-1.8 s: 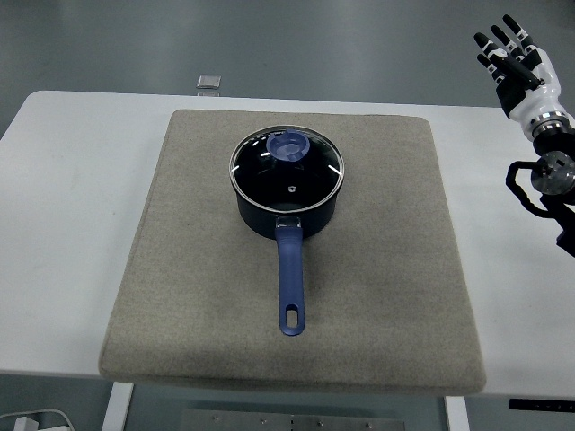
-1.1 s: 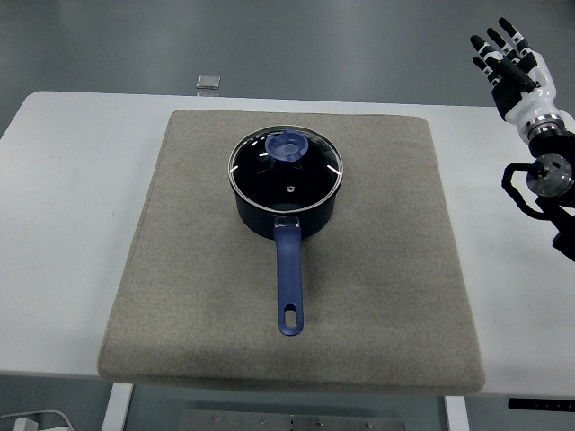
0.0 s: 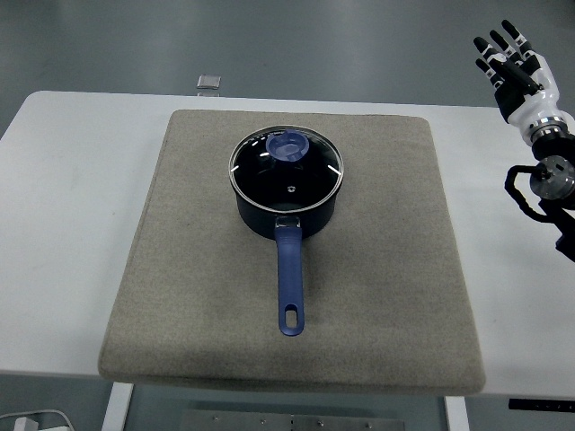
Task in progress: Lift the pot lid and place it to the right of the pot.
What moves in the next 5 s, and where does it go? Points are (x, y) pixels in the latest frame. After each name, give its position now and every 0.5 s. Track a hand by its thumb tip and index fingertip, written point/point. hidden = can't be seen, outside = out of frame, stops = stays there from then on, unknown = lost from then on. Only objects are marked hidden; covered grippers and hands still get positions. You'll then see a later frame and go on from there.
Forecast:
white and black robot hand: (490, 60)/(504, 22) (489, 70)/(513, 32) (479, 46)/(502, 14) (457, 19)/(478, 2) (409, 11)/(418, 0) (346, 45)/(325, 0) (308, 99)/(258, 37) (303, 136)/(240, 84) (309, 150)/(240, 108) (313, 155)/(241, 118) (311, 158)/(240, 120)

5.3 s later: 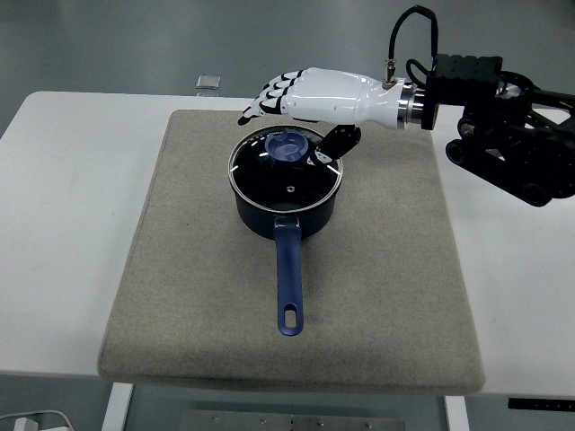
glass lid with blue knob: (286, 168) (286, 168) (286, 168) (285, 168) (284, 169) (286, 169) (286, 170) (280, 172) (280, 170) (280, 164) (285, 139)
white and black robot hand: (309, 161)/(239, 123) (315, 162)/(246, 128) (324, 159)/(258, 128) (324, 161)/(257, 136) (319, 163)/(251, 144) (316, 166)/(254, 148) (312, 170)/(260, 156) (304, 172)/(251, 159) (303, 169)/(252, 156) (302, 163)/(252, 147) (302, 138)/(256, 123)

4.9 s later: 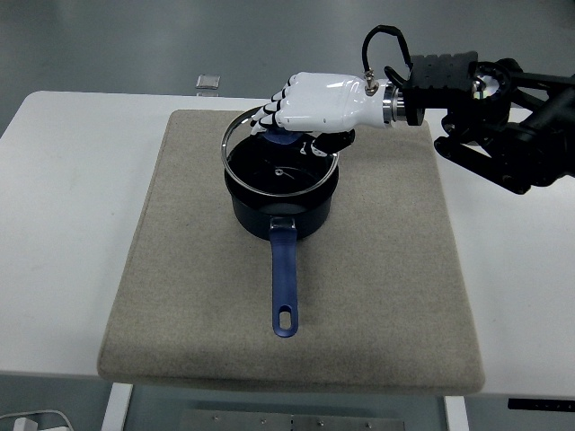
glass lid with blue knob: (280, 150) (302, 113) (336, 91) (379, 79) (410, 105) (420, 131) (420, 149) (419, 157) (416, 165) (416, 167) (413, 170)
white and black robot hand: (303, 150)/(252, 134) (311, 110)/(274, 98) (343, 89)/(308, 74) (385, 77)/(352, 60) (416, 102)/(384, 87) (426, 128)/(395, 113) (426, 146)/(397, 131) (424, 155)/(396, 139) (423, 163)/(394, 147) (422, 165)/(394, 149) (419, 167)/(391, 151)

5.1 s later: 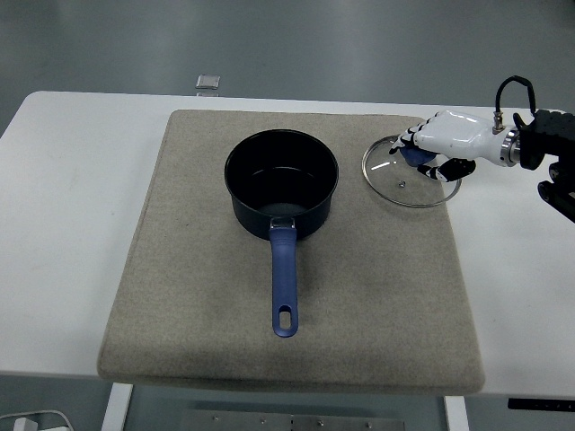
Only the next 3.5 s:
white and black robot hand: (419, 168)/(390, 152) (427, 178)/(389, 141) (433, 164)/(392, 125) (435, 126)/(394, 85) (386, 36)/(367, 0) outside outside (425, 5)/(447, 0)

